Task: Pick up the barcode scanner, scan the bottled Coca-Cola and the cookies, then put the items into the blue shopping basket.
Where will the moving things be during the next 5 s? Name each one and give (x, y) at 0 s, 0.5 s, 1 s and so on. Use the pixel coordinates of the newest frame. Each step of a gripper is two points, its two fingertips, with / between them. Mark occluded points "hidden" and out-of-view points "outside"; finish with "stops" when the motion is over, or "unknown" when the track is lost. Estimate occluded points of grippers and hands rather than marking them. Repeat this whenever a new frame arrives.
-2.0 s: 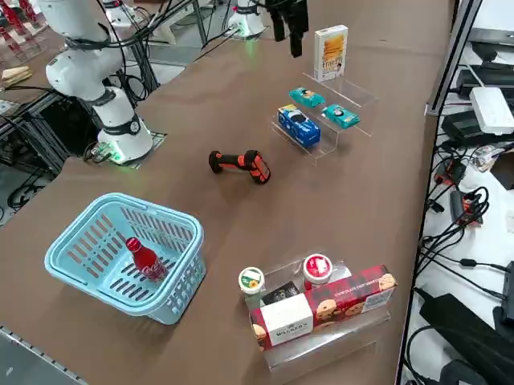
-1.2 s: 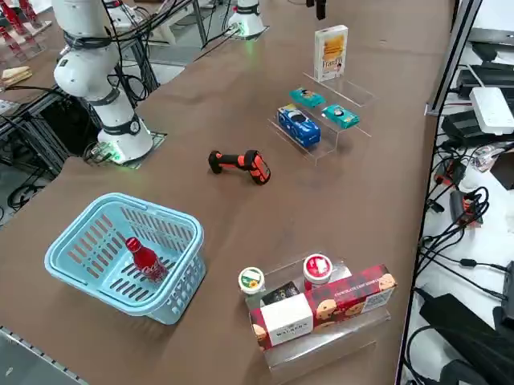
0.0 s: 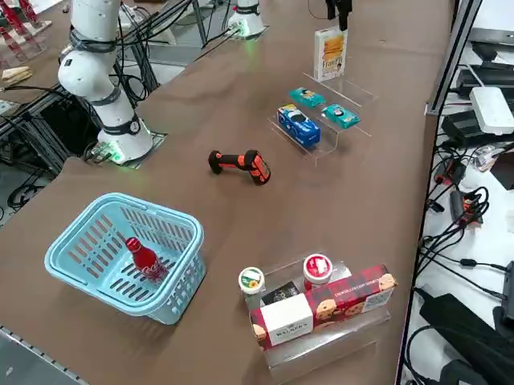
white and yellow cookie box: (330, 53) (330, 53) (329, 53) (328, 53) (327, 54) (305, 59) (277, 65) (234, 86) (177, 122) (119, 158) (89, 189)
gripper: (344, 28)/(333, 17) (345, 33)/(333, 23) (342, 41)/(331, 31) (336, 44)/(331, 39) (334, 44)/(330, 39) (327, 36)/(322, 31) (297, 41)/(291, 34) (239, 80)/(230, 71) (176, 142)/(166, 130) (118, 162)/(109, 150) (89, 182)/(80, 171)

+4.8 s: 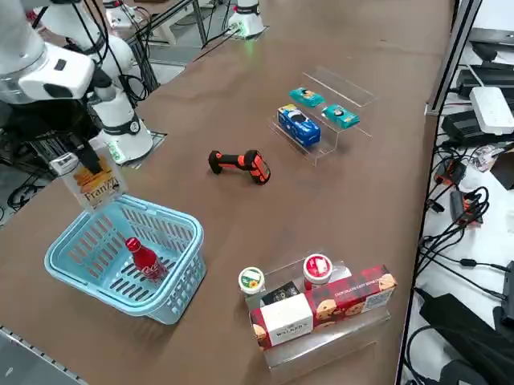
white and yellow cookie box: (91, 176) (87, 201) (98, 220) (106, 231) (113, 239) (119, 245) (121, 247) (123, 248) stops
gripper: (96, 170)/(87, 159) (91, 195)/(82, 184) (100, 215)/(92, 205) (115, 233)/(106, 223) (122, 240)/(113, 230) (126, 244)/(110, 227) (123, 241)/(102, 218) (116, 203)/(93, 180) (164, 137)/(137, 116) (219, 74)/(198, 54) (241, 43)/(231, 23)

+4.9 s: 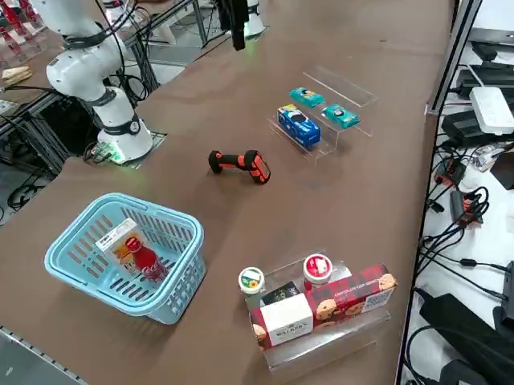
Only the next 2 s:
gripper: (239, 49)/(226, 29) (231, 24)/(235, 6) (215, 4)/outside (225, 18)/(241, 4) (236, 27)/(252, 12)

